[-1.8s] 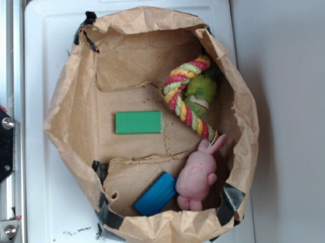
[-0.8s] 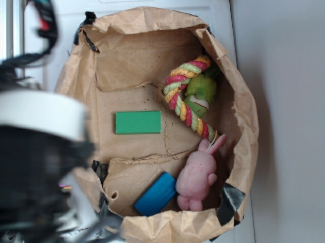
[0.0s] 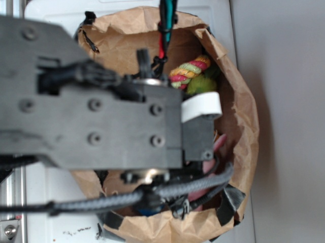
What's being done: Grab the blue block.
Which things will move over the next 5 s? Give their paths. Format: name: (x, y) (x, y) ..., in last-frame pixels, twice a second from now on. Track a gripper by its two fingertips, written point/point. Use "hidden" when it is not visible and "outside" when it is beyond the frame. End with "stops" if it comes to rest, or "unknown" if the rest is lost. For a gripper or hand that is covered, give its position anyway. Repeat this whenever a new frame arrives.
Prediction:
black robot gripper: (168, 185)/(150, 114) (149, 185)/(127, 120) (146, 186)/(123, 123) (153, 187)/(128, 128) (158, 195)/(132, 141) (155, 204)/(129, 151) (150, 211)/(124, 154) (151, 207)/(126, 149) (162, 202)/(139, 143) (170, 200)/(148, 144) (170, 203)/(150, 151)

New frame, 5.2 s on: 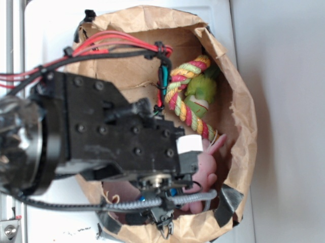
black robot gripper: (168, 207)/(148, 154) (174, 205)/(152, 155) (173, 204)/(148, 157) (175, 205)/(148, 161) (179, 205)/(147, 167) (178, 206)/(145, 173) (177, 210)/(145, 177) (175, 208)/(145, 179) (171, 206)/(147, 184) (166, 203)/(149, 186) (165, 202)/(149, 185)

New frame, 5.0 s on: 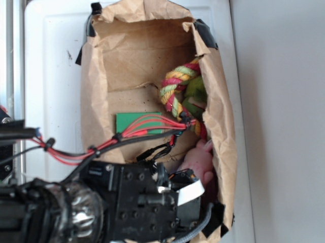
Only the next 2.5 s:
blue block: hidden hidden hidden (150, 152) (141, 135) (133, 119)
black robot gripper: (165, 202)/(149, 185) (167, 195)/(154, 175) (167, 178)/(157, 156) (167, 162)/(159, 136) (162, 149)/(154, 117) (158, 135)/(149, 99)

